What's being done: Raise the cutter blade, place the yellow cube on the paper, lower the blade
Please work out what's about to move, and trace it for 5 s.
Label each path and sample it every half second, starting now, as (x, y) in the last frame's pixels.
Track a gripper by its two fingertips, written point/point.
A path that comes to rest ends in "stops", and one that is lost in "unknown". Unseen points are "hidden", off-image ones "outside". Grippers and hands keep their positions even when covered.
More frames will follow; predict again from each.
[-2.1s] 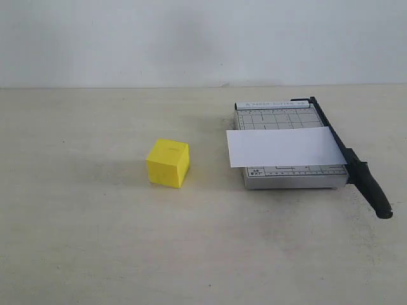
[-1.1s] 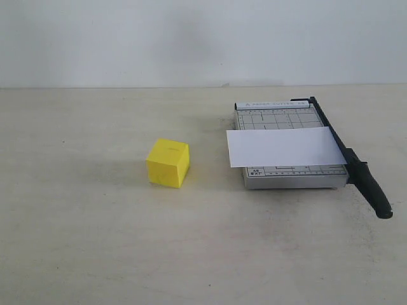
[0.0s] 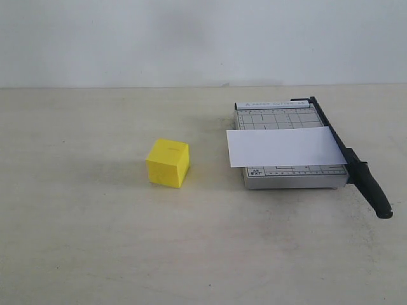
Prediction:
black cutter blade with handle: (355, 165) (355, 165) (355, 165) (355, 165) (355, 165) (357, 158) (361, 141) (362, 121) stops
robot's right gripper: outside outside (372, 170)/outside (358, 203)/(396, 198) (363, 196)/(384, 193) (364, 191)/(378, 190) (374, 145)/(389, 144) (379, 118)/(394, 117) (377, 119)/(399, 116) (362, 101)/(403, 95) outside

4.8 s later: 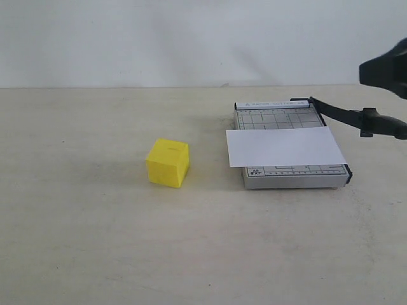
robot's left gripper: outside outside outside outside outside outside outside outside outside (73, 111)/(83, 115) (157, 100)/(193, 110)
robot's right gripper: (377, 63)/(400, 61) outside outside outside outside stops

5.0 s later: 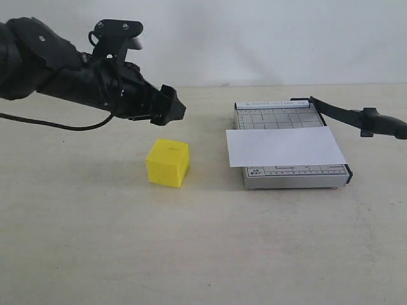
robot's left gripper: (157, 100)/(193, 110) (149, 114)/(181, 132) (147, 105)/(187, 126) (149, 119)/(189, 138) (166, 117)/(208, 131) (166, 121)/(208, 134) (166, 134)/(207, 148) (166, 142)/(206, 155) (164, 129)/(204, 145) (217, 96)/(244, 113) (302, 128)/(304, 130)

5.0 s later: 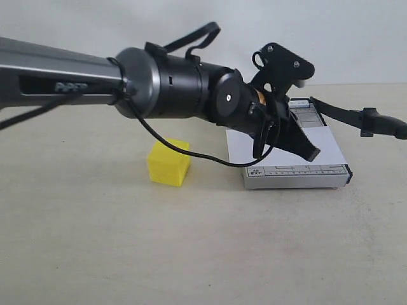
white paper strip: (285, 147) (285, 147) (286, 146) (293, 147) (303, 150) (308, 152) (310, 154) stops
robot's left gripper: (302, 128)/(304, 130) (302, 130)/(304, 132) (300, 140)/(301, 141) (302, 139)/(304, 141) (320, 146)/(322, 148) (322, 145)/(324, 146) (314, 129)/(337, 151) (315, 109)/(340, 131) (239, 103)/(268, 117) (168, 93)/(218, 115) (139, 116)/(189, 128)

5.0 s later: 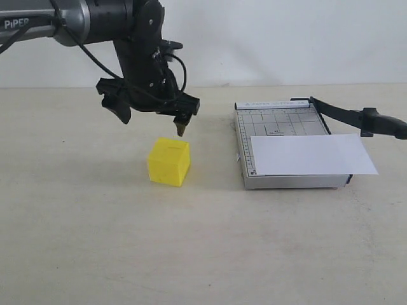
yellow cube: (169, 162) (172, 162) (172, 161) (172, 161) (172, 161) (172, 161) (172, 161) (172, 161) (172, 161) (181, 167) (219, 166)
robot's left gripper: (139, 116)/(189, 128) (147, 131)/(195, 142) (150, 125)/(198, 136) (156, 124)/(205, 132) (156, 132)/(204, 141) (156, 136)/(204, 144) (153, 143)/(202, 152) (157, 152)/(206, 160) (161, 151)/(204, 158) (174, 156)/(205, 162) (213, 152)/(243, 165)

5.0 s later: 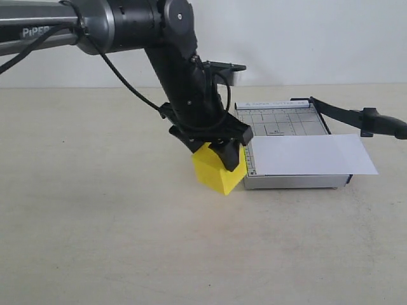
yellow cube: (219, 166) (262, 113) (274, 125) (283, 127) (286, 129) (286, 133) (287, 143) stops
robot's left gripper: (213, 152)/(243, 165) (265, 93)/(303, 105) (264, 116)/(300, 127) (275, 117)/(313, 124) (277, 120)/(314, 128) (278, 120)/(314, 128) (275, 117)/(320, 127) (277, 122)/(317, 130) (303, 63)/(306, 63) (201, 83)/(204, 84) (46, 191)/(48, 193)

